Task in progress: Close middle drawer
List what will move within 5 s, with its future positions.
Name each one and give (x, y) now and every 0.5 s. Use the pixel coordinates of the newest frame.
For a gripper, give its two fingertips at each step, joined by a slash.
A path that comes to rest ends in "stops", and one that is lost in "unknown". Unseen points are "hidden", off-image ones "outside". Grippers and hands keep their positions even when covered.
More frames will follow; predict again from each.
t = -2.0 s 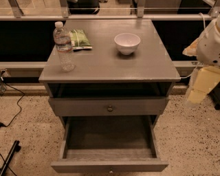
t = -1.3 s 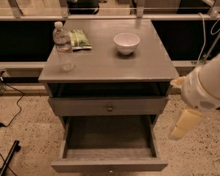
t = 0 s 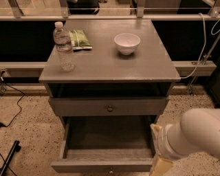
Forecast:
robot gripper: (151, 125)/(151, 175) (151, 133)/(150, 175) (148, 135)/(146, 175) (143, 139)/(140, 175) (139, 145)/(136, 175) (135, 152)/(133, 172) (134, 159)/(133, 167) (135, 163)/(133, 166) (137, 164)/(136, 167) (139, 167)/(137, 170) (138, 169)/(137, 171)

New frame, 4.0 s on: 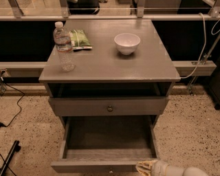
gray wooden drawer with knob: (110, 142) (110, 142) (110, 142) (110, 142) (110, 142) (110, 141) (110, 137) (110, 132) (110, 125) (110, 120) (110, 117)
robot gripper: (137, 164)/(136, 167) (139, 167)/(137, 170) (138, 169)/(137, 171) (137, 170)/(136, 173) (135, 171)/(135, 174) (135, 169)/(134, 172) (134, 163)/(134, 166) (132, 155)/(132, 157) (127, 145)/(126, 148) (124, 139)/(123, 142) (122, 137)/(122, 139)

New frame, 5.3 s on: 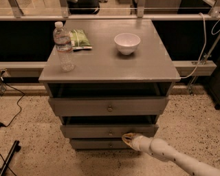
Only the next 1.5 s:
robot gripper: (123, 136)/(122, 138) (123, 133)/(123, 135) (125, 135)/(125, 137) (127, 139)/(126, 141)

